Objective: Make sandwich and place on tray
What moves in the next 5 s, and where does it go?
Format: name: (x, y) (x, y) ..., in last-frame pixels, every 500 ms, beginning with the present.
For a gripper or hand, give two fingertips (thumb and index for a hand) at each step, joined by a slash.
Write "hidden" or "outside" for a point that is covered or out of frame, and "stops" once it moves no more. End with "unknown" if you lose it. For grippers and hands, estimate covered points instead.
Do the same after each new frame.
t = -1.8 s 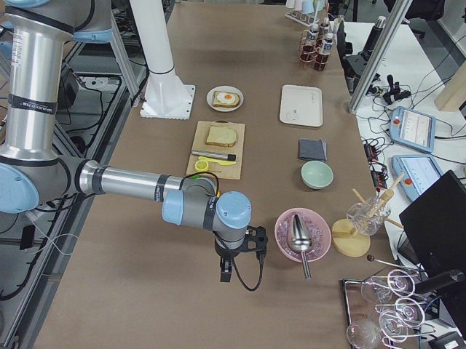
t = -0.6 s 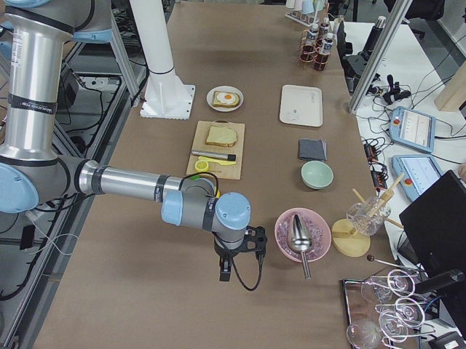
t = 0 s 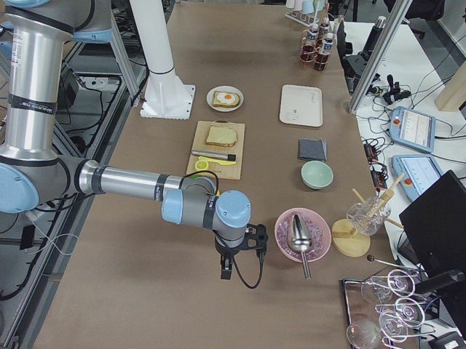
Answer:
human hand: outside outside (465, 169)/(462, 166) (463, 172)/(458, 168) (459, 177)/(451, 171) (459, 177)/(450, 172) (458, 176)/(448, 171) (456, 174)/(446, 171) (456, 174)/(446, 171) (459, 168)/(450, 164) (462, 157)/(457, 153)
robot's left gripper: outside outside outside outside outside outside outside (283, 15)/(281, 21) (279, 32)/(275, 37) (272, 45)/(269, 48) (270, 50)/(267, 53)
robot's right gripper: (227, 246)/(225, 273) (230, 241)/(230, 268) (234, 239)/(236, 266) (239, 231)/(241, 257) (244, 227)/(248, 254) (244, 226)/(248, 252) (244, 226)/(248, 253) (255, 215)/(261, 241) (272, 173)/(278, 195) (269, 141)/(268, 160) (251, 132)/(247, 148)

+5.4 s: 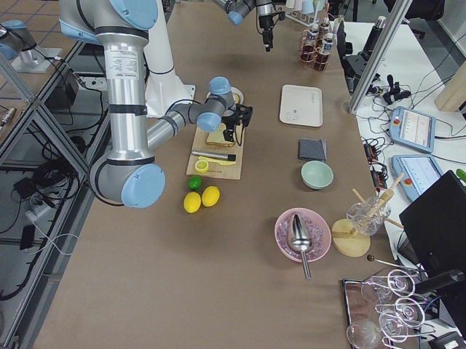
plain bread slice: (221, 136) (221, 136) (221, 136) (221, 136) (221, 136) (221, 136) (221, 136) (224, 135) (229, 132) (232, 126) (230, 113)
robot's right gripper: (237, 127)/(232, 142) (224, 126)/(218, 141) (220, 130)/(214, 143) (217, 135)/(212, 147) (216, 138)/(212, 149) (215, 137)/(211, 147) (213, 137)/(210, 147) (212, 141)/(211, 143) (217, 137)/(216, 138) (225, 125)/(225, 125) (228, 111)/(227, 111)

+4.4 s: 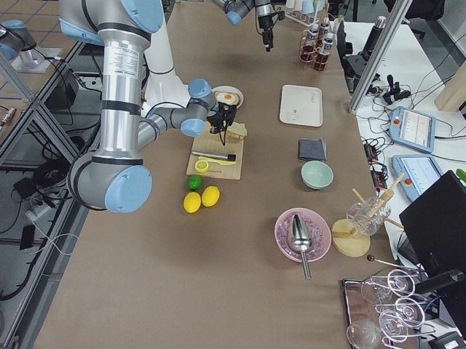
plain bread slice: (233, 129) (231, 117) (229, 104) (226, 92) stops
robot's right gripper: (223, 130)/(223, 130) (227, 115)/(227, 115) (224, 102)/(224, 102) (215, 93)/(215, 94) (212, 94)/(212, 94) (216, 96)/(216, 97) (218, 98)/(217, 99) (222, 93)/(221, 102) (240, 96)/(239, 111) (266, 129)/(268, 143) (261, 181)/(266, 200)

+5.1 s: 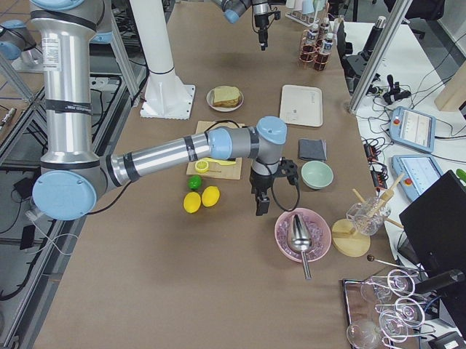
plain bread slice: (226, 95) (226, 95) (226, 95) (226, 95) (226, 95) (226, 95) (226, 95) (228, 93) (231, 92) (247, 89) (272, 86)
round white plate: (225, 99) (225, 99) (225, 99) (225, 99) (225, 99) (225, 99) (225, 99) (227, 98) (229, 96) (245, 93) (269, 90)
bread slice with fried egg: (226, 99) (226, 99) (226, 99) (226, 99) (226, 99) (226, 99) (226, 99) (228, 98) (230, 96) (246, 93) (271, 90)
robot's left gripper: (266, 48)/(263, 52) (258, 55)/(256, 59) (240, 72)/(239, 76) (230, 83)/(229, 85) (225, 87)/(224, 89) (225, 88)/(224, 90) (225, 90)/(224, 91) (225, 91)/(225, 91) (228, 89)/(228, 89) (242, 81)/(242, 81) (265, 80)/(265, 81)
robot's right gripper: (255, 192)/(260, 212) (235, 230)/(237, 256) (231, 238)/(231, 265) (232, 238)/(232, 265) (232, 238)/(232, 265) (232, 238)/(232, 266) (232, 238)/(232, 266) (232, 238)/(232, 266) (232, 240)/(232, 267) stops

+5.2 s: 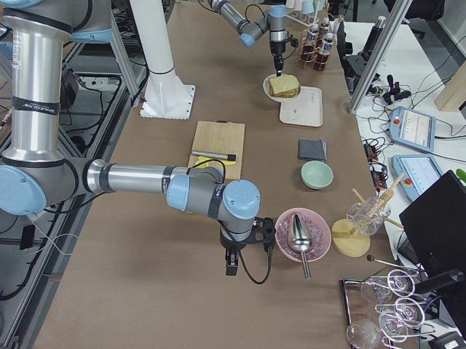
plain bread slice: (284, 84) (300, 86) (308, 92) (308, 98) (306, 103) stops
round white plate: (282, 88) (298, 89) (305, 96) (306, 102) (304, 105) stops
bread slice with fried egg: (283, 89) (300, 91) (307, 97) (307, 103) (305, 107) stops
robot's left gripper: (278, 78)/(278, 78) (295, 78)/(295, 78) (302, 85)/(302, 85) (301, 90)/(301, 90) (299, 86)/(302, 90) (295, 63)/(297, 68) (280, 35)/(279, 39) (276, 7)/(272, 13) outside outside outside

